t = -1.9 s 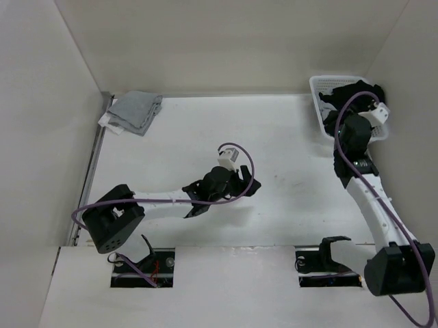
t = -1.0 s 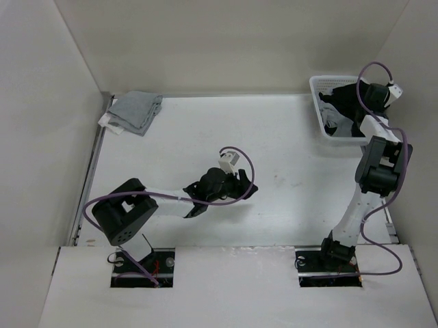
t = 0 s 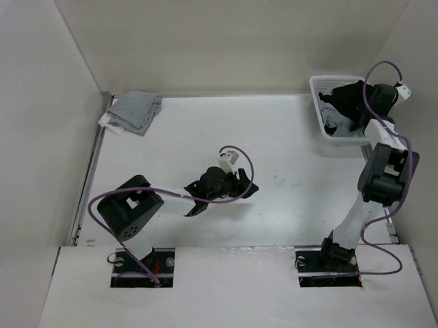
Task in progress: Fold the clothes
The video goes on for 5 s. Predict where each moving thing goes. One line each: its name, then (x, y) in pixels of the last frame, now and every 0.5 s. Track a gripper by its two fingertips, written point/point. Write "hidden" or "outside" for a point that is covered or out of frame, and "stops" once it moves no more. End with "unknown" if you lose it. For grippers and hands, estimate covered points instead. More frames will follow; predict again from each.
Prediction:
black tank top: (352, 102) (300, 110) (270, 138) (246, 172) (237, 178) (233, 175) (225, 173) (221, 167) (221, 160) (231, 168) (231, 168)
robot's left gripper: (248, 185)/(258, 187) (223, 168)/(232, 167) (173, 160)/(181, 154) (195, 185)/(203, 183) (202, 184)/(214, 184) (209, 177)/(211, 176) (185, 138)/(186, 138) (124, 108)/(125, 107) (168, 74)/(170, 73) (182, 111)/(189, 107) (174, 186)/(185, 182)
robot's right gripper: (366, 105)/(366, 105) (337, 50)/(337, 50) (262, 115)/(263, 115) (254, 152)/(254, 152) (222, 224)/(232, 222) (221, 221)/(221, 221) (263, 182)/(263, 182) (307, 129)/(307, 129) (265, 65)/(265, 65) (267, 113)/(267, 113) (278, 183)/(285, 186)

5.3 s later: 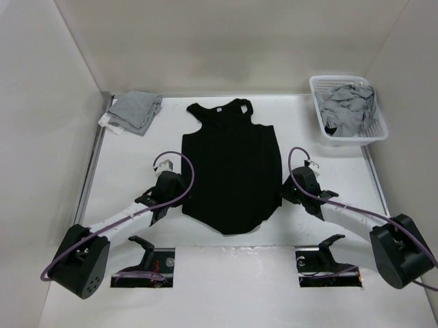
black tank top: (231, 168) (229, 167) (225, 179) (223, 177) (224, 171) (223, 170) (222, 169) stops
robot's left gripper: (184, 196)/(191, 193) (187, 174)/(189, 174) (173, 168)/(175, 167) (177, 156)/(180, 154) (167, 178)/(170, 177) (171, 202)/(177, 198) (174, 198)/(178, 197) (164, 173)/(166, 171) stops
robot's right gripper: (278, 190)/(282, 192) (273, 178)/(273, 178) (274, 179)/(274, 179) (276, 162)/(276, 162) (279, 169)/(279, 169) (275, 171)/(276, 171) (274, 171)/(274, 171) (279, 175)/(284, 177) (270, 190)/(273, 191) stops

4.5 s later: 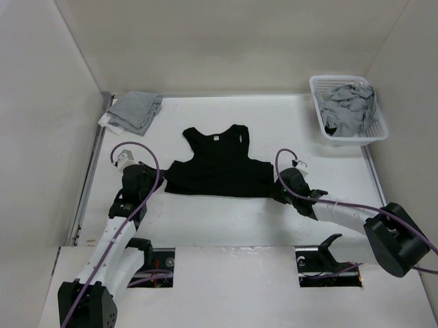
black tank top: (220, 167) (220, 167) (220, 167) (220, 167) (220, 167) (220, 167) (221, 168) (222, 167) (220, 164) (219, 162) (227, 123)
robot's left gripper: (160, 172)/(162, 171) (161, 172)/(163, 171) (162, 172)/(163, 171) (162, 172)/(164, 171) (165, 173)/(166, 171) (165, 173)/(167, 171) (163, 161)/(165, 160) (151, 149)/(152, 148) (83, 141)/(84, 141) (145, 86)/(146, 84) (148, 49)/(150, 47)
robot's right gripper: (269, 191)/(271, 192) (267, 191)/(272, 193) (268, 191)/(271, 192) (267, 192)/(268, 192) (268, 188)/(270, 188) (269, 192)/(269, 193) (277, 171)/(277, 171) (284, 172)/(284, 172) (339, 128)/(339, 128) (296, 76)/(296, 76) (291, 31)/(291, 31)

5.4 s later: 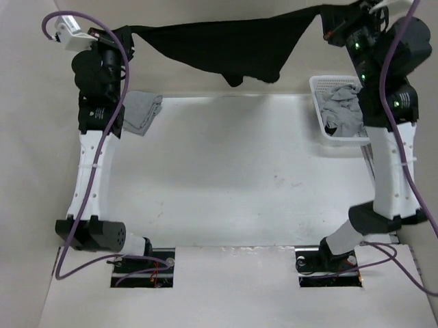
black tank top: (229, 46) (229, 138) (223, 176) (226, 151) (228, 145) (228, 142) (229, 139) (226, 140) (222, 141) (220, 142) (218, 158)
robot's left gripper: (127, 28)/(129, 26) (165, 156)/(167, 155) (157, 182)/(159, 181) (177, 106)/(179, 105) (170, 134)/(174, 130) (166, 163)/(171, 156) (171, 156)/(172, 154) (161, 165)/(162, 163) (162, 166)/(163, 164) (163, 166)/(163, 164) (150, 140)/(151, 139)
robot's right gripper: (323, 4)/(323, 4) (280, 167)/(280, 167) (271, 220)/(271, 220) (287, 127)/(287, 127) (276, 127)/(277, 128) (266, 164)/(266, 165) (272, 172)/(278, 176) (271, 166)/(275, 171) (267, 170)/(270, 174) (268, 171)/(268, 171) (280, 157)/(280, 157)

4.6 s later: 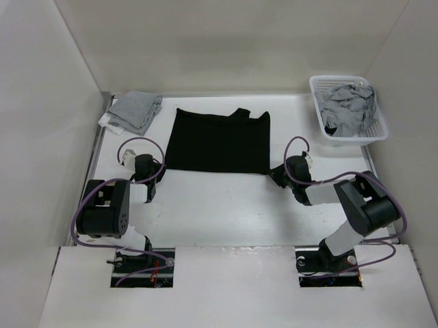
black tank top: (220, 142) (217, 162) (216, 190) (219, 182) (219, 171) (219, 173) (220, 178) (220, 178) (223, 178) (231, 176) (231, 176)
robot's left gripper: (163, 166)/(163, 164) (150, 140)/(151, 139) (133, 139)/(134, 138) (164, 143)/(165, 142) (160, 136)/(161, 135) (153, 156)/(154, 154) (154, 175)/(156, 173) (163, 169)/(165, 166) (175, 169)/(178, 166) (192, 168)/(196, 166) (174, 159)/(177, 156)
robot's right gripper: (268, 171)/(268, 171) (280, 157)/(280, 157) (294, 153)/(294, 153) (270, 143)/(270, 143) (275, 137)/(275, 137) (275, 166)/(275, 166) (274, 193)/(274, 193) (276, 187)/(282, 191) (271, 183)/(271, 183) (283, 158)/(283, 158) (219, 158)/(219, 158)

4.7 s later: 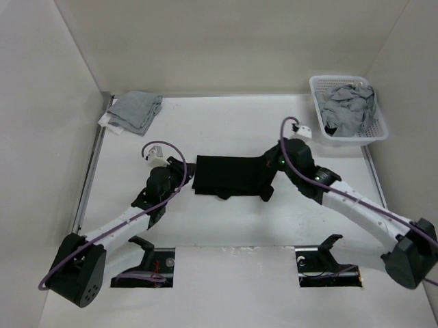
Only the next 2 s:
black tank top: (235, 176) (229, 176) (223, 176) (220, 176) (220, 176)
robot's left gripper: (190, 166)/(194, 164) (168, 161)/(171, 158) (180, 168)/(184, 165) (198, 182)/(202, 180) (179, 169)/(186, 164)
robot's right gripper: (267, 153)/(267, 153) (204, 161)/(205, 161) (216, 167)/(216, 167) (222, 162)/(222, 162) (235, 148)/(238, 150)

